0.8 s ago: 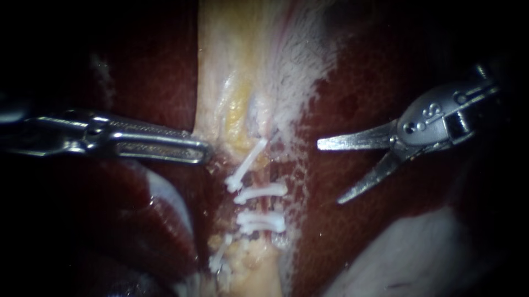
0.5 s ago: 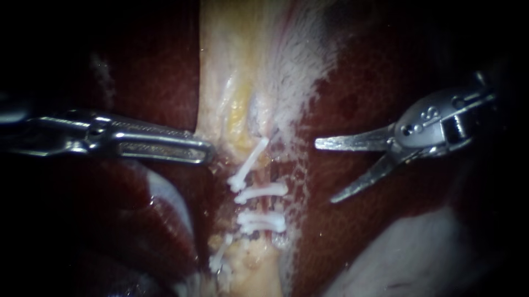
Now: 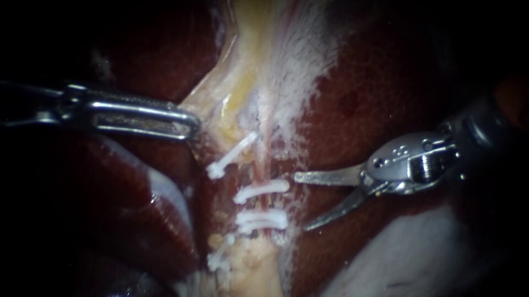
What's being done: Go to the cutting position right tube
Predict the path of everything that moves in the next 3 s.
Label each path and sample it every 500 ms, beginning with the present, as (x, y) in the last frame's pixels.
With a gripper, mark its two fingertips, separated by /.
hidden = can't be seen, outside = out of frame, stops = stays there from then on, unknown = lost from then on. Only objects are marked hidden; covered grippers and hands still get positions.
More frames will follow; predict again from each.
yellowish gallbladder tissue: (235, 79) (222, 78) (221, 78) (220, 78) (221, 79) stops
white surgical clip: (232, 156) (203, 139) (201, 139) (200, 139) (203, 141) (205, 143) (207, 145)
white surgical clip: (261, 190) (249, 192) stops
left gripper: (198, 122)/(195, 136) (169, 88)/(164, 107) (168, 88)/(162, 107) (166, 88)/(161, 107) (169, 92)/(164, 111) (171, 94)/(166, 113) (174, 97)/(169, 116)
right gripper: (295, 177)/(304, 229) (288, 196)/(297, 240) (273, 199)/(276, 230) (258, 202)/(256, 219) (249, 208)/(250, 219) (243, 212)/(243, 218) (236, 214)/(233, 218)

